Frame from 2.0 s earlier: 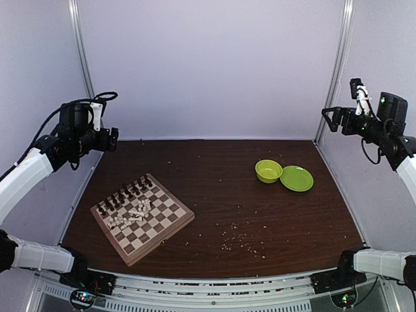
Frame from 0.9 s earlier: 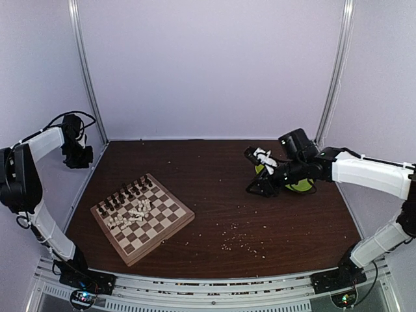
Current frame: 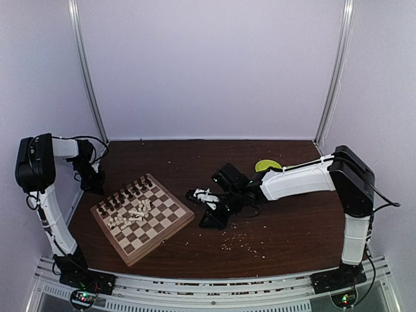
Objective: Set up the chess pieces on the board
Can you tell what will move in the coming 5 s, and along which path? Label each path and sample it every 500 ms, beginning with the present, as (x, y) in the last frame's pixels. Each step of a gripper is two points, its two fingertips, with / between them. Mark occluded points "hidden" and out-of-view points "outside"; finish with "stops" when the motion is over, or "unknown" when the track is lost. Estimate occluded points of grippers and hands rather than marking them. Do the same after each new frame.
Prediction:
wooden chessboard: (142, 217) (144, 219) (160, 229) (161, 229) (162, 231) (183, 227) (200, 223) (210, 219) (209, 222) (207, 225) (207, 225)
white chess king: (143, 211) (145, 213) (162, 223) (162, 223) (164, 224) (188, 220) (206, 216) (215, 213) (215, 216) stops
small white chess piece: (140, 214) (142, 216) (159, 226) (159, 226) (161, 227) (184, 223) (202, 219) (211, 215) (211, 218) stops
robot's left gripper: (103, 194)/(103, 194) (112, 200)/(112, 200) (130, 205)/(130, 205) (115, 215)/(116, 215) (118, 219)/(118, 219) (137, 223)/(137, 223) (159, 224)/(159, 224) (166, 226)/(166, 226) (165, 227)/(165, 227) (153, 222)/(154, 222) (150, 126)/(162, 128)
robot's right gripper: (201, 225)/(201, 225) (210, 216)/(210, 215) (230, 193)/(230, 193) (218, 214)/(218, 214) (218, 240)/(218, 240) (228, 223)/(228, 223) (242, 211)/(242, 211) (247, 206)/(247, 206) (251, 220)/(251, 220) (253, 211)/(254, 210) (259, 167)/(263, 159)

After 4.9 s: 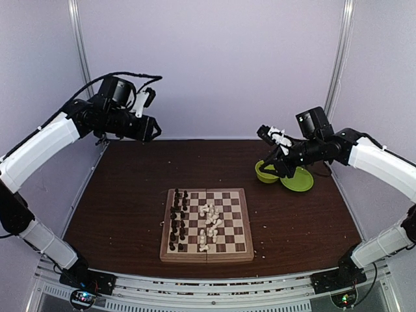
white chess king: (213, 218) (213, 218) (213, 218) (213, 218) (213, 218) (213, 218) (216, 216) (223, 213) (234, 212) (248, 209) (254, 209)
small white chess piece: (210, 220) (210, 220) (210, 220) (210, 220) (210, 220) (210, 220) (212, 220) (215, 218) (227, 216) (243, 211) (243, 208)
robot's left gripper: (150, 131)/(161, 133) (149, 126)/(169, 134) (142, 119)/(160, 124) (136, 116)/(155, 120) (135, 115)/(154, 119) (136, 117)/(155, 121) (136, 117)/(155, 121) (140, 119)/(158, 124) (160, 129)/(174, 135) (184, 153)/(199, 162) (192, 176)/(204, 187)
robot's right gripper: (260, 170)/(264, 162) (243, 195)/(242, 181) (216, 199)/(217, 192) (215, 205)/(216, 197) (215, 210)/(217, 203) (217, 215)/(218, 210) (220, 210)/(221, 208) (229, 208)/(230, 206) (237, 212)/(238, 210) (247, 206)/(248, 204) (247, 201)/(248, 199)

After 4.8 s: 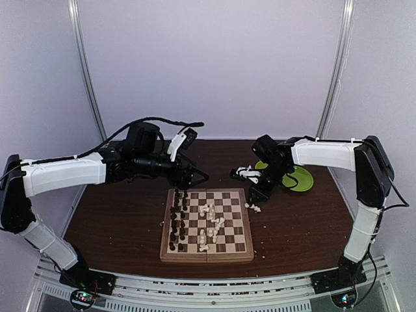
small white chess piece: (248, 205) (237, 212) (235, 218) (235, 217) (235, 216) (235, 216) hidden hidden hidden hidden (236, 205)
robot's left gripper: (196, 166)/(208, 178) (185, 170)/(197, 183) (183, 171)/(195, 184) (182, 172)/(195, 184) (215, 191)/(222, 204) (233, 203)/(238, 215) (234, 212)/(237, 217) (237, 203)/(238, 206) (235, 202)/(237, 205) (235, 201)/(239, 207) (226, 184)/(234, 197)
robot's right gripper: (249, 202)/(250, 201) (238, 210)/(239, 208) (236, 217)/(237, 215) (239, 217)/(241, 209) (271, 188)/(275, 182) (277, 183)/(281, 178) (276, 184)/(280, 180) (277, 186)/(280, 182) (277, 187)/(280, 183) (277, 188)/(280, 185) (278, 191)/(282, 185)

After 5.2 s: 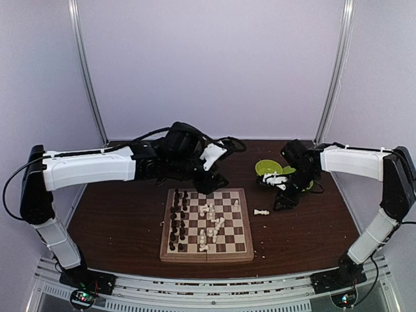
white chess king: (261, 212) (261, 212) (262, 212) (262, 213) hidden hidden hidden hidden hidden (253, 166) (253, 163)
robot's left gripper: (218, 169)/(227, 184) (205, 167)/(216, 181) (204, 169)/(216, 182) (212, 177)/(221, 193) (230, 217)/(229, 237) (249, 222)/(245, 238) (250, 224)/(247, 235) (250, 227)/(248, 235) (248, 219)/(248, 225) (246, 168)/(249, 173) (248, 163)/(251, 167)
robot's right gripper: (275, 208)/(278, 199) (267, 216)/(268, 207) (266, 217)/(266, 213) (268, 213)/(268, 210) (262, 231)/(262, 229) (260, 235)/(259, 234) (261, 236)/(259, 235) (260, 236)/(259, 235) (265, 226)/(262, 221) (261, 155)/(261, 151) (255, 160)/(254, 158)

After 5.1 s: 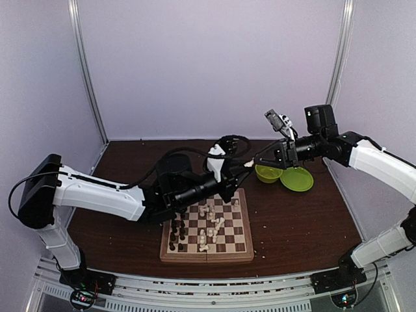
white chess king: (254, 162) (254, 164) (256, 171) (243, 212) (242, 214) (242, 217) (239, 219) (237, 220) (237, 220) (237, 220) hidden
robot's left gripper: (248, 163)/(251, 167) (243, 161)/(253, 171) (174, 119)/(194, 129) (141, 123)/(160, 129) stops
robot's right gripper: (254, 161)/(253, 159) (253, 162)/(253, 162) (256, 167)/(257, 165) (241, 211)/(241, 209) (241, 214)/(241, 211) (240, 217)/(240, 215) (237, 219)/(237, 217) stops

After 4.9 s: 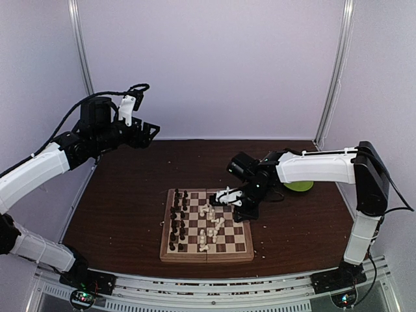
robot's left gripper: (142, 122)/(159, 129) (142, 122)/(159, 129) (163, 135)/(175, 142) (199, 180)/(206, 192) (210, 179)/(218, 190) (213, 187)/(221, 197) (208, 194)/(216, 204) (211, 194)/(218, 204) (237, 200)/(241, 213) (239, 209)/(242, 218) (241, 211)/(243, 218)
robot's right gripper: (236, 221)/(236, 217) (237, 224)/(237, 216) (259, 189)/(261, 180) (272, 193)/(274, 185) (274, 191)/(275, 183) (274, 191)/(276, 183) (274, 191)/(276, 183) stops

